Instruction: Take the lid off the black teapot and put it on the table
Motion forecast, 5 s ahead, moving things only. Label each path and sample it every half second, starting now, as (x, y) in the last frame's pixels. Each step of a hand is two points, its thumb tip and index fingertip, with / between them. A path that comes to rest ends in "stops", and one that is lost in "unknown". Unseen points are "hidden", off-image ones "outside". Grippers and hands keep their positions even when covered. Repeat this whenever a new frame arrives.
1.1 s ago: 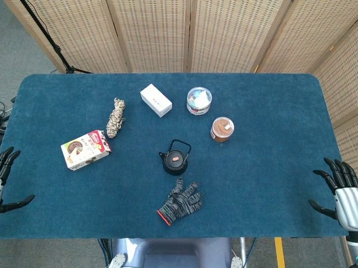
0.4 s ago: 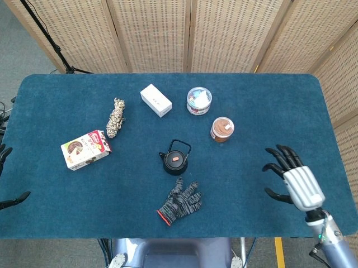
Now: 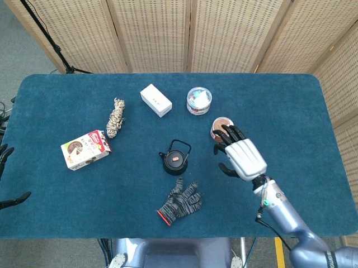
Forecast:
black teapot lid: (176, 160) (176, 160) (176, 160) (176, 160) (176, 160) (176, 160) (176, 160) (175, 159) (179, 154) (203, 144) (219, 155)
right robot hand: (219, 164)/(215, 154) (170, 156)/(168, 148) (166, 145)/(168, 137) (168, 149)/(170, 141) (173, 154)/(173, 145) (174, 156)/(174, 147) (176, 158)/(175, 151) (176, 158)/(175, 151) (181, 155)/(179, 147) (204, 146)/(203, 139) (221, 155)/(220, 146)

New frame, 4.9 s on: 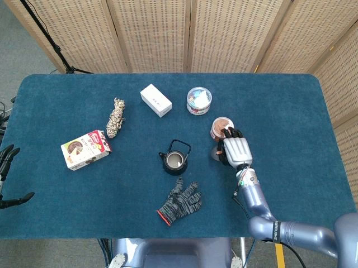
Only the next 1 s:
black teapot lid: (219, 154) (219, 159) (219, 161)
right robot hand: (220, 155)/(219, 149) (227, 153)/(224, 135) (258, 156)/(255, 124)

